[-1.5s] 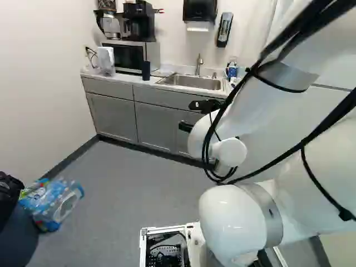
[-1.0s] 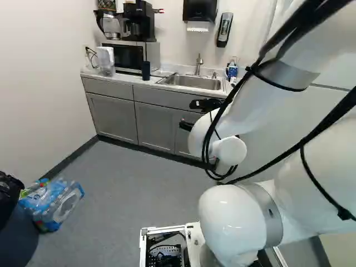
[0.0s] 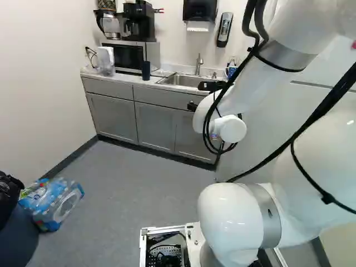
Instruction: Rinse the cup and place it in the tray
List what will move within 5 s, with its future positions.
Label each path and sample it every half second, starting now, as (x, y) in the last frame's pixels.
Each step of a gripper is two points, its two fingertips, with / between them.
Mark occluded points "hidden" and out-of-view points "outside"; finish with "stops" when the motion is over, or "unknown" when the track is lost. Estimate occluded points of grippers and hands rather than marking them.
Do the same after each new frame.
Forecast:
black gripper with red tips: (191, 104)/(219, 109) (191, 99)/(219, 104) (192, 94)/(219, 98) (192, 88)/(219, 93) (192, 84)/(219, 89) (192, 81)/(220, 85) (192, 77)/(219, 81) (191, 72)/(219, 76) (191, 67)/(219, 71) (191, 62)/(219, 66) (191, 60)/(219, 63)

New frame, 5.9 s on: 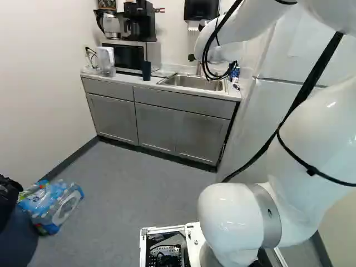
metal faucet handle: hidden hidden hidden hidden hidden (227, 63) (231, 64) (234, 65) stops
black gripper with red tips: (191, 58)/(219, 61) (191, 58)/(219, 61) (191, 58)/(219, 61) (191, 58)/(219, 61) (191, 58)/(219, 61) (191, 58)/(219, 61) (191, 58)/(219, 61) (191, 58)/(219, 61) (192, 58)/(219, 61) (195, 58)/(222, 61) (200, 58)/(226, 61)

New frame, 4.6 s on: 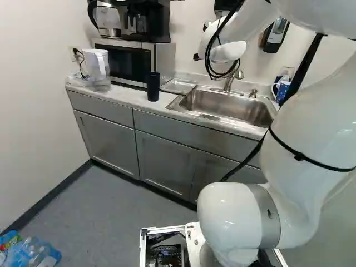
black gripper with red tips: (196, 58)/(222, 61) (201, 58)/(227, 61) (206, 58)/(231, 62) (209, 59)/(233, 62) (210, 60)/(234, 63) (210, 62)/(234, 66) (211, 63)/(234, 66) (211, 61)/(234, 65) (211, 59)/(234, 63) (211, 55)/(234, 59) (212, 54)/(234, 58)

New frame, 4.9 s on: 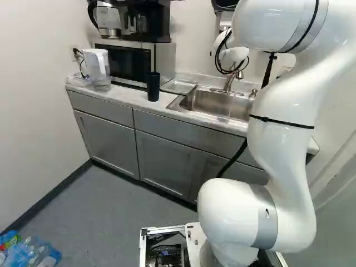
black gripper with red tips: (212, 54)/(235, 58) (210, 54)/(233, 58) (207, 55)/(232, 58) (205, 58)/(230, 62) (203, 63)/(229, 67) (202, 68)/(228, 73) (202, 74)/(227, 79) (201, 80)/(227, 85) (202, 86)/(227, 91) (205, 91)/(231, 96) (208, 94)/(235, 99)

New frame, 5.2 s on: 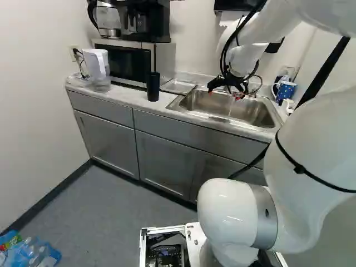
black gripper with red tips: (210, 94)/(237, 100) (215, 95)/(242, 100) (220, 95)/(247, 100) (221, 95)/(248, 100) (215, 94)/(242, 99) (207, 94)/(233, 99) (198, 94)/(224, 97) (189, 95)/(216, 96) (180, 95)/(208, 96) (171, 95)/(200, 95) (161, 95)/(190, 95)

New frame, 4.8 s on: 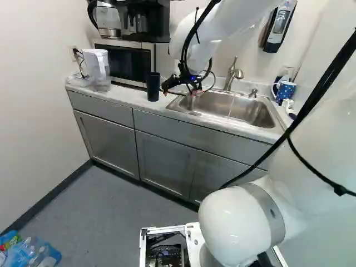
black gripper with red tips: (165, 95)/(194, 95) (155, 95)/(184, 94) (150, 93)/(177, 92) (149, 92)/(176, 91) (147, 91)/(174, 91) (144, 90)/(170, 93) (142, 88)/(168, 95) (141, 86)/(166, 95) (142, 83)/(166, 90) (145, 81)/(168, 86) (146, 81)/(167, 85)

